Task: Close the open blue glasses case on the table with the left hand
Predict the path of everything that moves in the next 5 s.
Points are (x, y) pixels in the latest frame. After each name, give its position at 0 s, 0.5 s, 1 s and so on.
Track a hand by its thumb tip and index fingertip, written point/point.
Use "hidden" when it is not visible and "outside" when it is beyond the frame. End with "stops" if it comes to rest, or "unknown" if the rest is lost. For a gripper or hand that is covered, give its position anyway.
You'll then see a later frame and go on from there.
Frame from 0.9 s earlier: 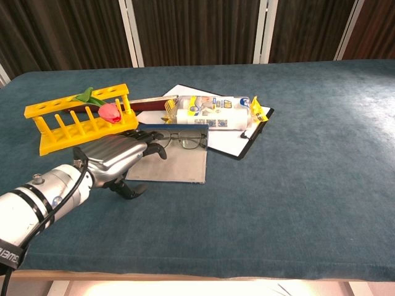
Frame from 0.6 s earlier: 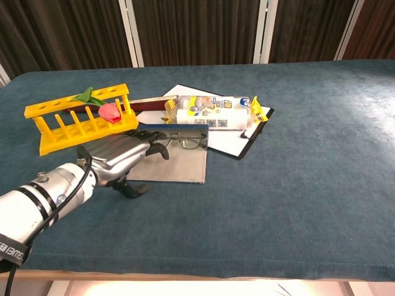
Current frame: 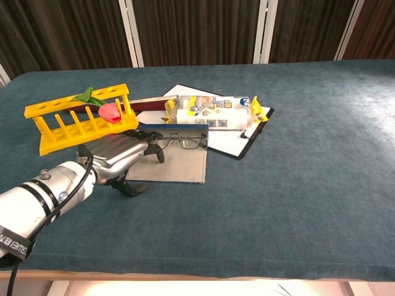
blue glasses case: (169, 152) (170, 149) (176, 141) (185, 132) (184, 133) (187, 135) (168, 144) (171, 150) (174, 144) stops
thin-framed eyeglasses: (177, 139) (177, 136) (182, 132) (188, 128) (187, 128) (191, 130) hidden hidden hidden hidden hidden
pink artificial tulip: (101, 107) (101, 107) (101, 107) (103, 97) (109, 94) (109, 95) (95, 91) (98, 93) (103, 91) stops
left robot hand: (146, 185)/(162, 162) (148, 179)/(162, 159) (152, 166)/(164, 155) (157, 149)/(162, 141) (165, 138)/(167, 133) (167, 140)/(170, 133) (147, 136)/(149, 131) (153, 137)/(155, 132) (159, 131)/(162, 120) (162, 130)/(165, 95) (163, 132)/(166, 87)

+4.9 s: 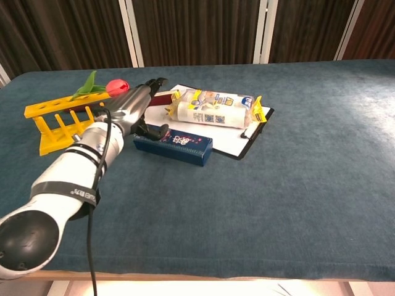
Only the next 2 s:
blue glasses case: (173, 145) (173, 145) (173, 145) (177, 145) (182, 146)
pink artificial tulip: (104, 87) (104, 99) (107, 102) stops
left robot hand: (166, 126)/(166, 81) (149, 157)/(167, 114) (165, 161)/(183, 121) (177, 155)/(191, 133) (174, 150)/(191, 107)

